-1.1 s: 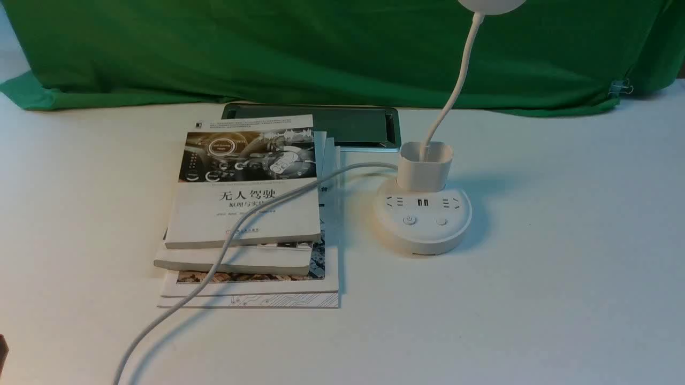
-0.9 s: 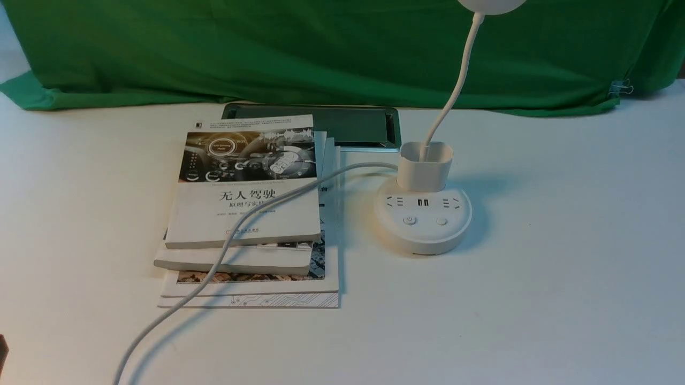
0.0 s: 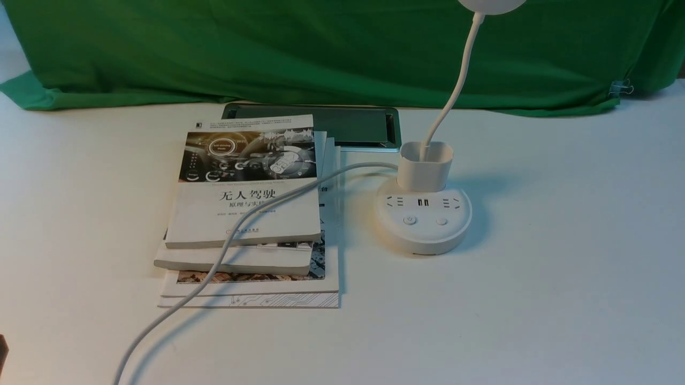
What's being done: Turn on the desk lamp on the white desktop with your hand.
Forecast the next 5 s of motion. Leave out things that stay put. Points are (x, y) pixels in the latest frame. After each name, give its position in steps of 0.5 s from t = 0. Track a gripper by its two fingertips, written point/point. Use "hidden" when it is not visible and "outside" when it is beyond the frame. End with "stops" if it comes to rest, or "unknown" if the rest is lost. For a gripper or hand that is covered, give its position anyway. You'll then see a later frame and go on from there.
robot's right gripper: outside outside outside outside (575, 178)/(577, 176) (468, 201)/(470, 200) (444, 209)/(445, 208) (440, 218)/(442, 217) (438, 214)/(440, 213) (438, 209)/(440, 208) (437, 208)/(439, 207)

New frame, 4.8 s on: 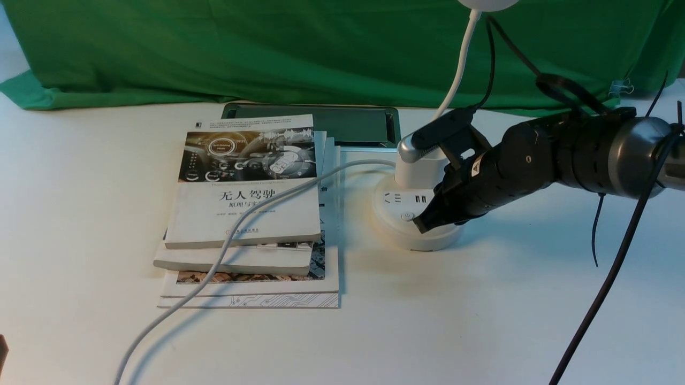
robot's right gripper: (437, 209)/(439, 207) (437, 211)/(439, 210) (446, 193)/(448, 192) (565, 119)/(570, 117) outside outside outside outside outside stops

